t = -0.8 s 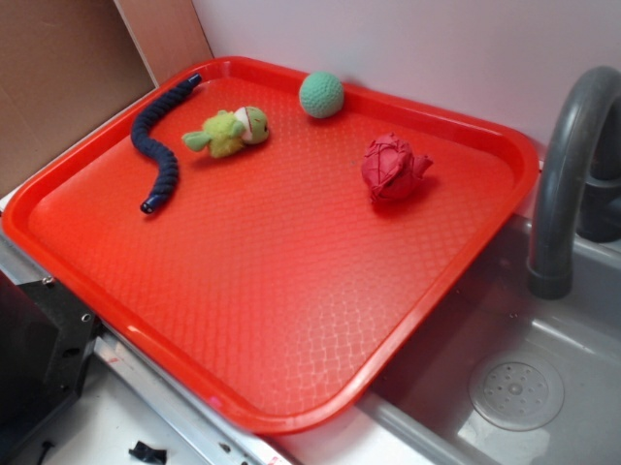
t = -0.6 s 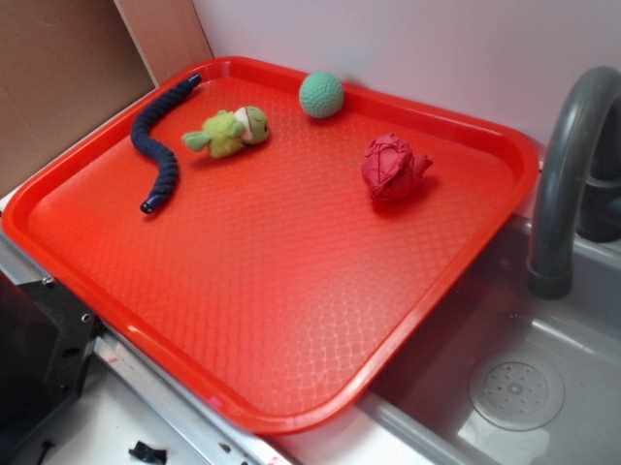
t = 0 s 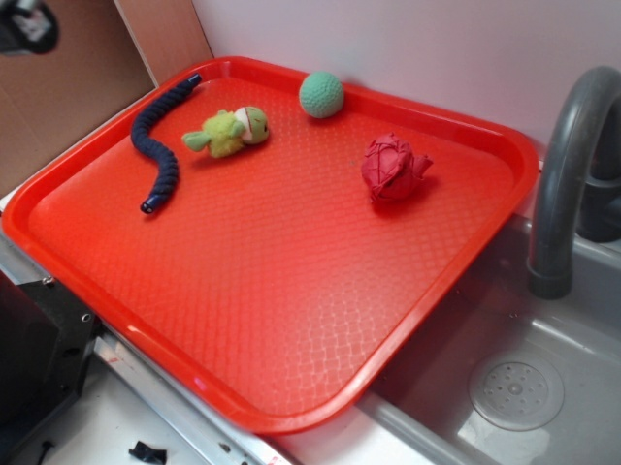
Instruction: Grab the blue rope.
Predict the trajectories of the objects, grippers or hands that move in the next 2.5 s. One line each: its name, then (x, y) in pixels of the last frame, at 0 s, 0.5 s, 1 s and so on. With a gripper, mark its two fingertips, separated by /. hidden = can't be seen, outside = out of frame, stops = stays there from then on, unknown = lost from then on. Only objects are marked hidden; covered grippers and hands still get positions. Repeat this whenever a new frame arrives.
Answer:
blue rope: (150, 142) (150, 142) (150, 142) (150, 142) (159, 146) (154, 123)
robot's right gripper: outside/(35, 33) (45, 72)/(117, 44) (97, 121)/(159, 92) (144, 169)/(202, 146) (164, 164)/(206, 148) (162, 125)/(188, 116)

